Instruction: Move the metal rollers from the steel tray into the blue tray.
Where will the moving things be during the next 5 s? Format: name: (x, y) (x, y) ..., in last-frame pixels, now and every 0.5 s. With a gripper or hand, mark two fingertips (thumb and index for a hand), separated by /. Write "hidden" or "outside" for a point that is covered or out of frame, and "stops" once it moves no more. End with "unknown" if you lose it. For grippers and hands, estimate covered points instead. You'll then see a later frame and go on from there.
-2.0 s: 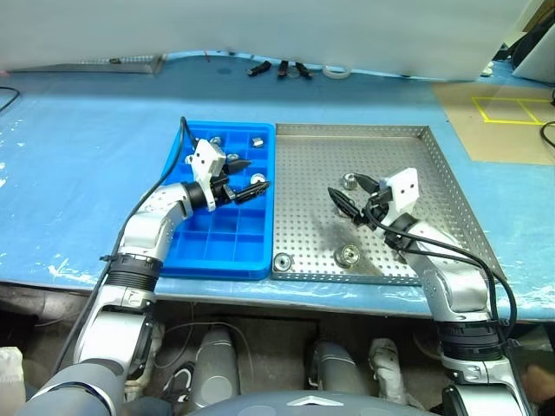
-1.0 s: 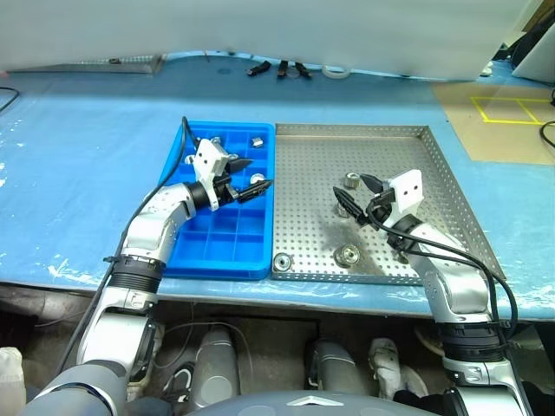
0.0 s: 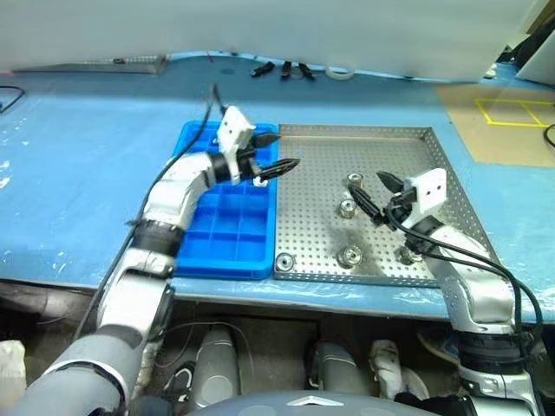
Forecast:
metal roller: (348, 208) (336, 206) (331, 204) (326, 204) (314, 173) (261, 142) (183, 169) (197, 172) (217, 167) (202, 172) (205, 187)
metal roller: (350, 256) (339, 254) (335, 251) (332, 250) (330, 250) (343, 256) (369, 268) (378, 267) (374, 266) (364, 260) (365, 260)
metal roller: hidden (384, 205) (379, 202) (373, 200) (372, 198) (373, 198) hidden hidden hidden hidden hidden
metal roller: (355, 181) (342, 179) hidden hidden hidden (328, 175) hidden hidden hidden (376, 184) (377, 184)
metal roller: (411, 254) (401, 248) (393, 243) (390, 239) (389, 238) (391, 238) hidden (454, 275) hidden hidden hidden
left gripper: (281, 136)/(300, 160) (334, 174)/(344, 202) (335, 195)/(345, 217) (330, 198)/(336, 213) (320, 167)/(325, 180) (267, 134)/(277, 150) (186, 162)/(200, 175) (201, 165)/(213, 173) (220, 160)/(232, 169) (205, 165)/(219, 174) (204, 166)/(222, 183)
right gripper: (349, 185)/(376, 172) (382, 194)/(417, 187) (392, 207)/(430, 204) (392, 208)/(431, 205) (378, 195)/(414, 188) (327, 172)/(356, 157) (258, 159)/(278, 137) (252, 166)/(270, 143) (261, 169)/(281, 145) (267, 167)/(287, 145) (270, 169)/(290, 147)

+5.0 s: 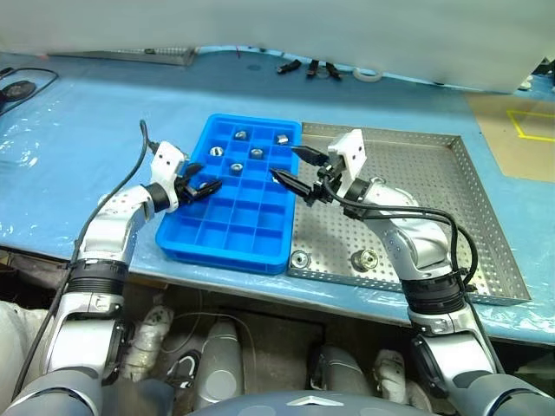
metal roller: (205, 187) hidden (166, 203) (158, 209) (149, 215) (145, 218) (146, 218) hidden (208, 189) (204, 190) (198, 191)
metal roller: (365, 260) (357, 255) (336, 249) (331, 244) (325, 239) (321, 216) (316, 164) (251, 180) (194, 216) (182, 230) (181, 241)
metal roller: hidden hidden (381, 199) (371, 196) (362, 193) (357, 191) (357, 191) hidden hidden hidden hidden
metal roller: (377, 184) hidden (336, 174) (327, 173) (318, 172) (313, 172) (313, 172) hidden hidden hidden (364, 184)
metal roller: hidden (418, 256) (393, 241) (387, 236) (381, 230) (377, 228) (378, 227) hidden hidden hidden (422, 257)
left gripper: (204, 166)/(222, 183) (292, 145)/(304, 168) (346, 216)/(343, 244) (340, 223)/(338, 249) (334, 230)/(332, 254) (331, 212)/(329, 234) (328, 160)/(329, 179) (261, 174)/(266, 191) (203, 208)/(211, 223) (221, 194)/(230, 212) (273, 158)/(282, 183)
right gripper: (270, 169)/(290, 147) (317, 155)/(345, 138) (376, 198)/(415, 189) (375, 221)/(412, 212) (373, 245)/(409, 236) (366, 242)/(401, 230) (352, 211)/(386, 193) (310, 194)/(335, 171) (271, 186)/(287, 158) (279, 185)/(297, 158) (305, 181)/(329, 158)

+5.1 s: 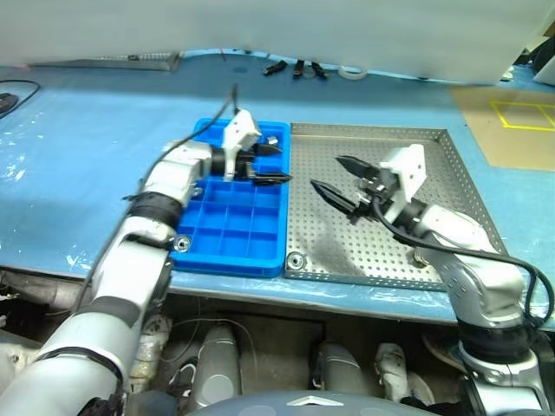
metal roller: (197, 192) (163, 207) (136, 223) (114, 239) (114, 241) (114, 242) (121, 237) (131, 231) stops
metal roller: (181, 244) (154, 263) (133, 282) (115, 302) hidden hidden hidden hidden (133, 291) stops
metal roller: hidden (377, 197) (353, 188) hidden hidden (271, 192) (277, 193) (288, 194) (298, 195) (309, 198) (306, 196)
metal roller: (364, 184) (337, 175) hidden (284, 167) hidden hidden (291, 168) (299, 168) (301, 168) hidden hidden
metal roller: (422, 257) (392, 238) (369, 223) (351, 215) (351, 214) (350, 213) (357, 217) (365, 220) stops
left gripper: (283, 151)/(292, 178) (360, 178)/(368, 206) (357, 183)/(366, 202) (354, 191)/(363, 211) (336, 173)/(349, 194) (318, 155)/(335, 177) (288, 153)/(306, 174) (278, 168)/(294, 190) (289, 175)/(302, 197) (304, 182)/(314, 202) (302, 183)/(312, 197)
right gripper: (310, 180)/(336, 158) (375, 201)/(415, 189) (405, 213)/(451, 208) (401, 211)/(447, 205) (392, 207)/(436, 201) (383, 204)/(425, 196) (375, 200)/(416, 191) (371, 200)/(411, 191) (370, 203)/(409, 194) stops
hand on the left: outside outside (23, 268)/(43, 273) (2, 322)/(16, 328) outside outside outside outside outside outside outside
hand on the right: outside outside (407, 210)/(392, 203) (334, 184)/(323, 174) outside outside outside outside outside outside outside

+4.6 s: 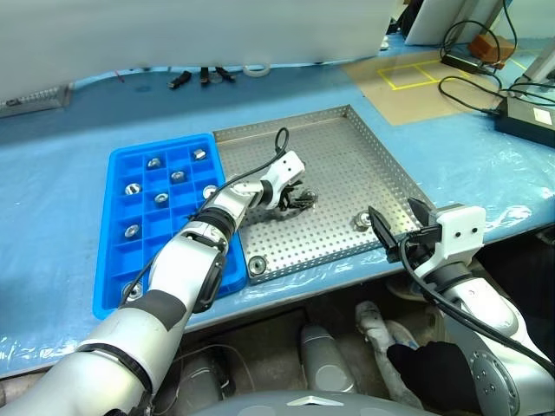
metal roller: (132, 231) (131, 231) (152, 221) (187, 204) (214, 191) (209, 190) (205, 189) hidden hidden hidden hidden
metal roller: (133, 291) (131, 292) (148, 280) (178, 259) (199, 242) (194, 241) (189, 239) (185, 241) (180, 244) (176, 246) hidden
metal roller: (309, 198) (305, 195) (274, 185) (224, 170) (193, 174) (204, 193) (215, 211) (214, 216) (209, 217) (204, 218) (200, 220)
metal roller: hidden (297, 168) hidden hidden hidden hidden (376, 185) (373, 184) (369, 182) (366, 180) (358, 177)
metal roller: (363, 220) (363, 220) hidden hidden hidden hidden hidden hidden hidden (415, 251) (403, 249)
left gripper: (303, 182)/(314, 202) (302, 183)/(312, 196) (271, 175)/(281, 186) (221, 161)/(231, 171) (188, 166)/(199, 177) (199, 184)/(209, 195) (210, 203)/(220, 214) (230, 193)/(240, 207) (258, 172)/(270, 189) (287, 151)/(300, 172) (289, 145)/(302, 166)
right gripper: (369, 206)/(408, 198) (367, 206)/(406, 197) (342, 192)/(376, 178) (300, 169)/(326, 148) (268, 162)/(289, 136) (270, 177)/(290, 151) (273, 191)/(290, 167) (287, 191)/(306, 168) (310, 178)/(334, 159) (334, 165)/(363, 151) (341, 163)/(363, 158)

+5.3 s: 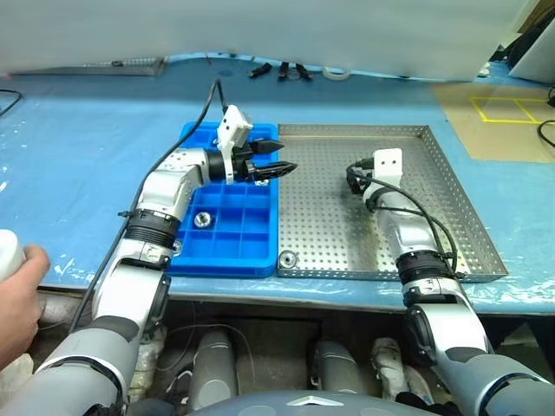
metal roller: hidden (186, 195) (182, 197) (196, 192) (211, 187) (210, 187) (210, 187) hidden hidden hidden hidden
metal roller: (174, 248) (174, 248) (171, 250) (182, 243) (194, 237) (193, 236) (193, 236) (191, 237) hidden hidden hidden
metal roller: (202, 219) (202, 219) (199, 220) (212, 216) (225, 212) (224, 211) (223, 212) (217, 214) (199, 221) hidden hidden
metal roller: (361, 179) (351, 179) (341, 164) (298, 166) (265, 176) (249, 185) (257, 190) (248, 195) (232, 196) stops
metal roller: hidden hidden hidden hidden (442, 267) (440, 266) (440, 266) hidden (410, 246) (407, 244) (405, 242)
left gripper: (284, 145)/(297, 166) (280, 146)/(292, 167) (276, 147)/(287, 169) (227, 163)/(243, 183) (188, 178)/(208, 196) (192, 176)/(212, 194) (203, 171)/(222, 189) (248, 157)/(262, 179) (303, 164)/(313, 187) (311, 168)/(319, 192) (317, 171)/(323, 197)
right gripper: (348, 170)/(364, 162) (339, 176)/(356, 169) (332, 168)/(349, 159) (290, 172)/(305, 161) (257, 185)/(271, 171) (240, 193)/(255, 179) (250, 185)/(267, 168) (305, 170)/(323, 154) (371, 204)/(394, 190) (385, 223)/(406, 210) (399, 237)/(411, 227)
hand on the left: (2, 282)/(28, 248) (2, 293)/(25, 262) outside outside outside outside outside outside outside outside outside

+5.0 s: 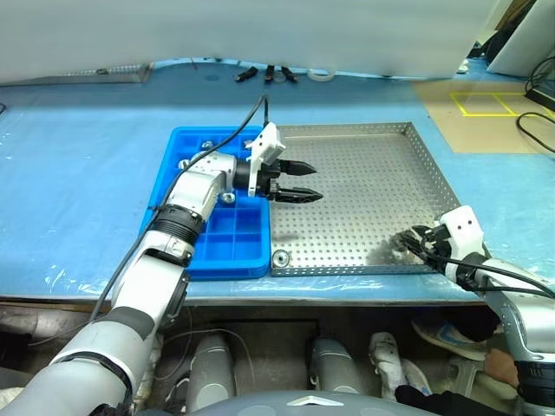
metal roller: hidden hidden hidden hidden hidden hidden hidden hidden (176, 250) (194, 239) (196, 236)
metal roller: hidden (199, 224) (198, 224) (202, 223) (203, 223) hidden hidden hidden (206, 221) (224, 214) (227, 211)
metal roller: (228, 197) (232, 198) (231, 198) (235, 197) (235, 198) (232, 198) (230, 199) (232, 199) (239, 197) (260, 193) (262, 192)
metal roller: (405, 242) (411, 246) (412, 240) (420, 242) (421, 241) (416, 242) (415, 239) (389, 223) (322, 187) (287, 201) (280, 212)
left gripper: (317, 171)/(323, 197) (312, 169)/(318, 194) (308, 167)/(315, 192) (308, 169)/(316, 193) (311, 174)/(320, 199) (315, 176)/(324, 200) (313, 176)/(322, 200) (291, 172)/(301, 196) (239, 164)/(253, 185) (208, 191)/(226, 211) (207, 190)/(226, 208)
right gripper: (399, 237)/(411, 227) (390, 231)/(395, 228) (386, 173)/(391, 170) (373, 229)/(388, 203) (394, 246)/(415, 221) (402, 251)/(424, 230) (401, 246)/(420, 230) (377, 229)/(392, 215) (310, 194)/(324, 179) (276, 209)/(288, 193) (271, 221)/(281, 203)

